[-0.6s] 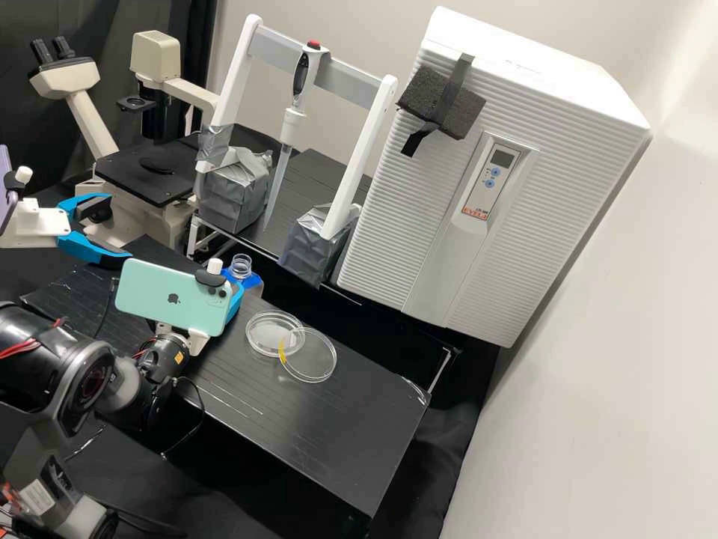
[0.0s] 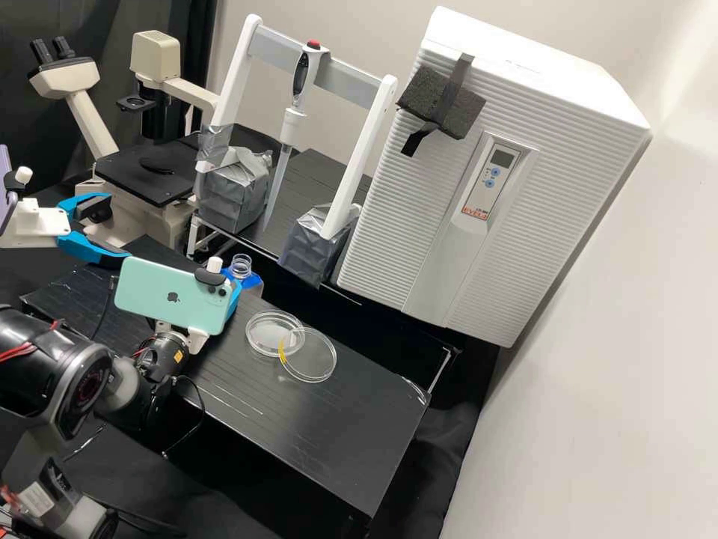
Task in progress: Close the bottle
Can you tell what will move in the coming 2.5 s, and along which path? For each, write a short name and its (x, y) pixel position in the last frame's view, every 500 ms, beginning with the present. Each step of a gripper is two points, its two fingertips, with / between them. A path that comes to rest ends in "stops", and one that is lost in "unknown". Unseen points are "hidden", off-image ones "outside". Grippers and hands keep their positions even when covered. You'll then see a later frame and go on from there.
robot's right gripper: (235, 282)/(208, 273) (252, 255)/(227, 246) (256, 242)/(231, 233) (250, 247)/(225, 239) (254, 249)/(230, 241) (255, 254)/(230, 246)

